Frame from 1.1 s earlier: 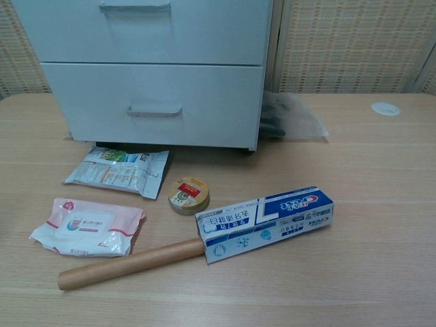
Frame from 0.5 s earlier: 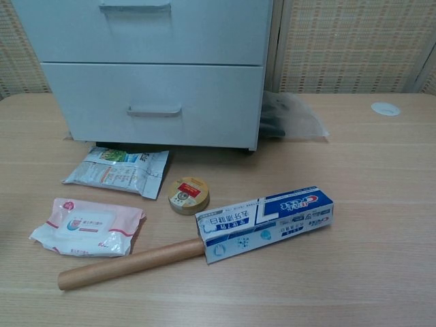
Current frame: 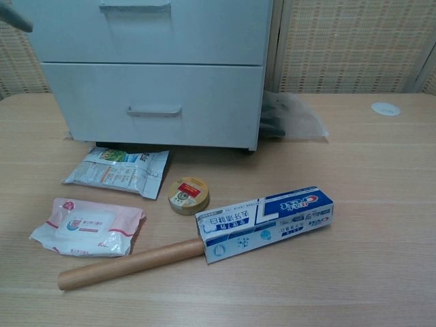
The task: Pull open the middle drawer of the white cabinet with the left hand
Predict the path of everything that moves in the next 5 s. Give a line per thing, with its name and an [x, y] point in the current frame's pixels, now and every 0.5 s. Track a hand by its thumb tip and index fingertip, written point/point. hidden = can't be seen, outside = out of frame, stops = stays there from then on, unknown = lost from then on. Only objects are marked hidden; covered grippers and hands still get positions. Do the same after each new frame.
white cabinet drawer: [147, 31] [147, 31] [147, 31] [147, 31] [145, 33] [139, 38] [139, 45] [140, 52] [140, 58] stops
left robot hand: [0, 55]/[30, 29] [64, 21]/[110, 2] [89, 14]/[133, 0] [93, 17]/[135, 4] [90, 19]/[132, 7] [74, 29]/[124, 15] [56, 36]/[115, 23] [32, 41]/[101, 30] [7, 27]/[87, 23] outside outside

